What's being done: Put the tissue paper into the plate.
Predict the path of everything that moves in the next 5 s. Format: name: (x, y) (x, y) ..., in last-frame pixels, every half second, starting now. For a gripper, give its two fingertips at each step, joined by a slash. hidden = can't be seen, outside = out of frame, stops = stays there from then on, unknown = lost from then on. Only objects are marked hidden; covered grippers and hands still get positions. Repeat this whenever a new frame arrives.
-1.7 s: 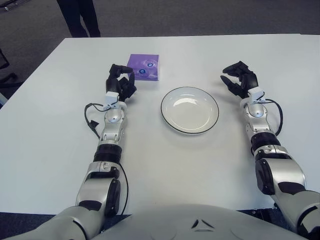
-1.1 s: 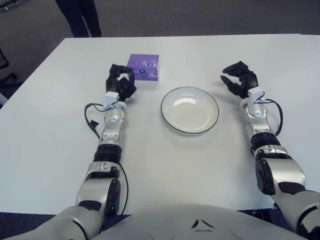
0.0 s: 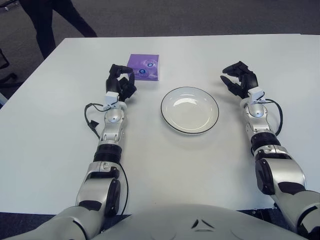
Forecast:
left robot hand: (133, 72)/(133, 71) (133, 72)/(133, 71) (133, 72)/(133, 71) (137, 73)/(134, 69) (142, 81)/(135, 70) (144, 88)/(136, 72) (145, 85)/(139, 65) (146, 80)/(142, 56) (147, 76)/(146, 48) (149, 73)/(150, 43) (152, 76)/(153, 49)

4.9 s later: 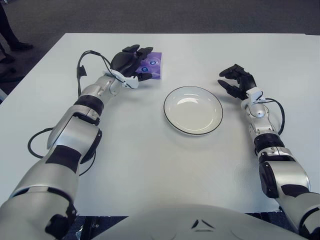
purple tissue pack: (146, 65) (146, 65) (146, 65) (146, 65) (146, 65) (149, 69) (149, 74) stops
left robot hand: (152, 76)/(153, 49) (153, 76)/(153, 51) (154, 77)/(155, 53) (154, 78)/(157, 55) (155, 80)/(159, 56) (150, 83)/(160, 62) (148, 87)/(160, 68) (150, 85)/(161, 61) (152, 83)/(161, 52) (154, 84)/(161, 50) (154, 89)/(162, 58)

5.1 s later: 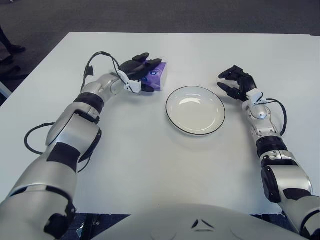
purple tissue pack: (150, 75) (149, 73) (149, 74) (146, 75) (155, 70) (178, 65) (197, 65) (208, 77) (200, 88) (196, 94) (192, 100)
left robot hand: (154, 90)/(162, 60) (158, 83)/(161, 58) (157, 84)/(160, 59) (154, 85)/(158, 62) (159, 84)/(167, 58) (174, 83)/(189, 56) (186, 86)/(209, 59) (194, 98)/(219, 74) (190, 106)/(215, 83) (189, 109)/(216, 86) (187, 111)/(216, 89)
right robot hand: (217, 83)/(218, 77) (217, 83)/(218, 77) (213, 86)/(214, 80) (212, 88)/(214, 81) (213, 89)/(215, 82) (220, 83)/(224, 77) (231, 76)/(236, 72) (246, 69)/(250, 65) (246, 68)/(250, 64) (245, 68)/(248, 65) (243, 69)/(246, 65)

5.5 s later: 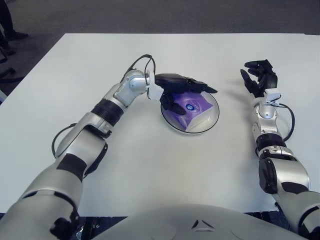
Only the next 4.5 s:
left robot hand: (186, 113)/(217, 92) (182, 93)/(214, 58) (157, 73)/(173, 39) (148, 76)/(155, 46) (143, 77)/(152, 64) (142, 75)/(150, 76) (140, 69)/(147, 82) (140, 70)/(147, 84) (141, 71)/(147, 86) (141, 71)/(146, 87)
right robot hand: (241, 70)/(245, 65) (239, 70)/(243, 66) (237, 71)/(241, 66) (236, 71)/(241, 67) (234, 72)/(238, 67) (232, 72)/(236, 67) (231, 73)/(235, 67) (234, 76)/(238, 70) (237, 79)/(240, 74) (238, 81)/(242, 76)

